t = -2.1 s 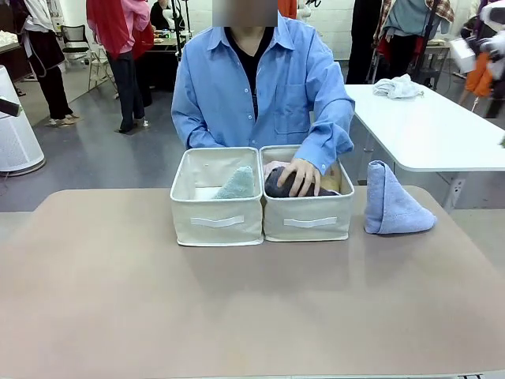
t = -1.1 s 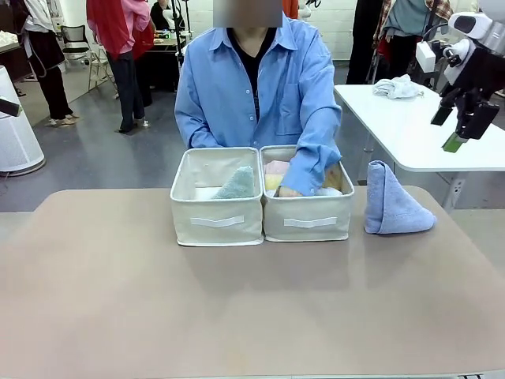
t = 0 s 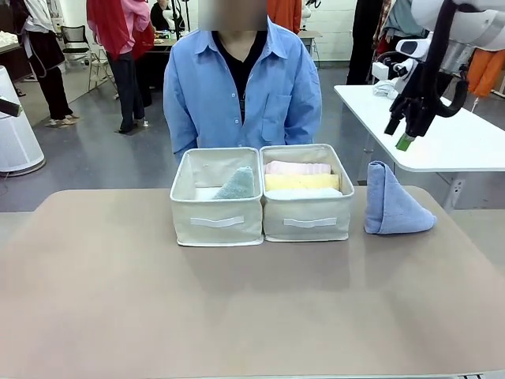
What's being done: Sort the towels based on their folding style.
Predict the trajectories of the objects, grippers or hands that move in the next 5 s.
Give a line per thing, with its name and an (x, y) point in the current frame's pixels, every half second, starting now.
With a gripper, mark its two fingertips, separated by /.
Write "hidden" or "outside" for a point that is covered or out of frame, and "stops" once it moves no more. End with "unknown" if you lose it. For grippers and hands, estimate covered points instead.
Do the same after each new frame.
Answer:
blue triangle-folded towel: (393, 205) (393, 205) (393, 205) (393, 205) (393, 205) (393, 205) (393, 205) (412, 175) (435, 137) (447, 114) (387, 115)
robot's right gripper: (388, 137)/(399, 151) (374, 148)/(388, 159) (374, 161)/(389, 172) (369, 171)/(383, 183) (370, 178)/(382, 187) (375, 185)/(378, 187) (376, 186)/(379, 188) (387, 171)/(391, 173) (429, 89)/(432, 91) (429, 86)/(432, 88) (413, 85)/(416, 88)

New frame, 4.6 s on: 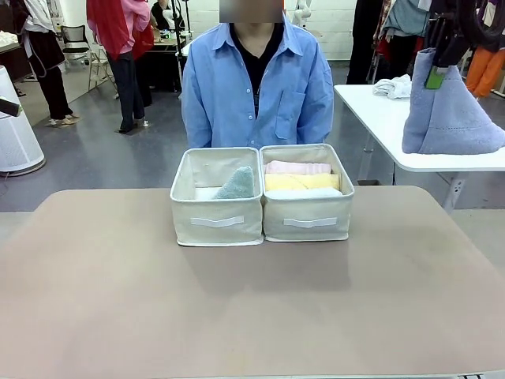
blue triangle-folded towel: (446, 114) (372, 115) (310, 114) (264, 112) (266, 113) (239, 121) (211, 133) (206, 140) (208, 152) (208, 163) (207, 171)
robot's right gripper: (428, 85)/(431, 88) (389, 85)/(391, 88) (281, 85)/(280, 88) (250, 83)/(249, 86) (251, 83)/(250, 87) (229, 91)/(228, 94) (194, 106)/(193, 110) (190, 113)/(190, 117) (196, 129)/(196, 132) (195, 146)/(194, 150) (195, 158)/(195, 162)

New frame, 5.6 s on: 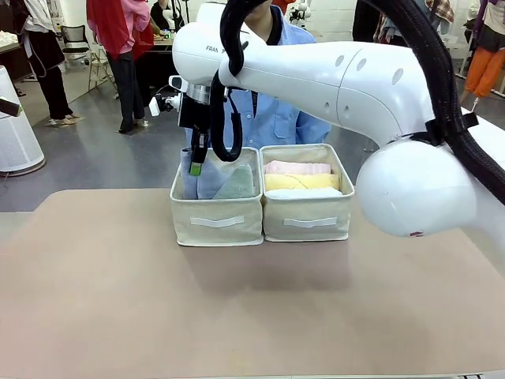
robot's right gripper: (194, 172)/(194, 175) (197, 179)/(197, 182) (195, 169)/(196, 182) (194, 170)/(196, 182) (194, 163)/(196, 179) (194, 153)/(196, 171) (191, 143)/(192, 162) (187, 129)/(188, 149) (205, 116)/(205, 135) (289, 92)/(281, 110) (357, 140)/(344, 161)

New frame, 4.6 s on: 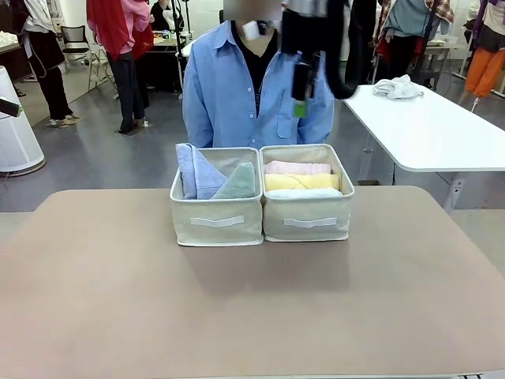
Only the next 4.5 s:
robot's right gripper: (306, 98)/(296, 116) (362, 144)/(349, 165) (362, 142)/(349, 163) (364, 143)/(354, 163) (423, 106)/(439, 124) (467, 108)/(490, 123) (481, 115)/outside stops

